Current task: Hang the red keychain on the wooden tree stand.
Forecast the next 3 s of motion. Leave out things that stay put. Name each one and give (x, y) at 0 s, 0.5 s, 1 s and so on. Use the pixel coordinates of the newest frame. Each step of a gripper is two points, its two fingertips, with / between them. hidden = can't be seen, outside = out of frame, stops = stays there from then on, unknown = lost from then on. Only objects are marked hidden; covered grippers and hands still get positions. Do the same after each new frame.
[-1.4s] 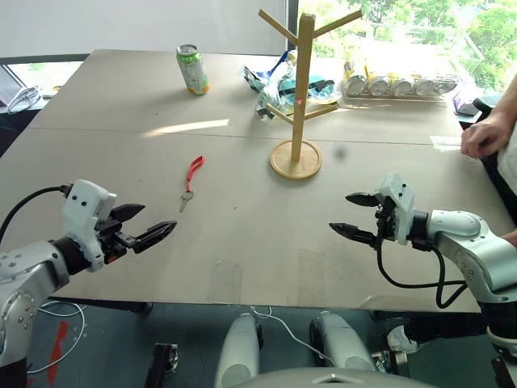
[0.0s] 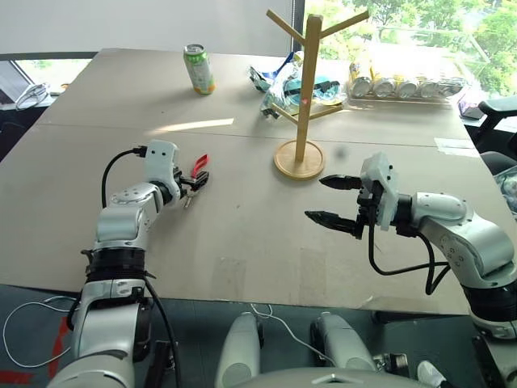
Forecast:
key with red strap: (196, 180) (196, 180) (218, 162) (253, 133) (283, 108) (296, 112) (308, 116)
left gripper: (186, 172)/(208, 173) (196, 172)/(202, 173) (216, 158)/(219, 161) (246, 136)/(250, 139) (271, 116)/(275, 120) (268, 116)/(282, 133) (266, 116)/(290, 145)
right gripper: (319, 180)/(304, 213) (319, 178)/(304, 209) (327, 164)/(308, 195) (339, 143)/(315, 174) (347, 122)/(318, 154) (350, 122)/(319, 154) (352, 121)/(320, 154)

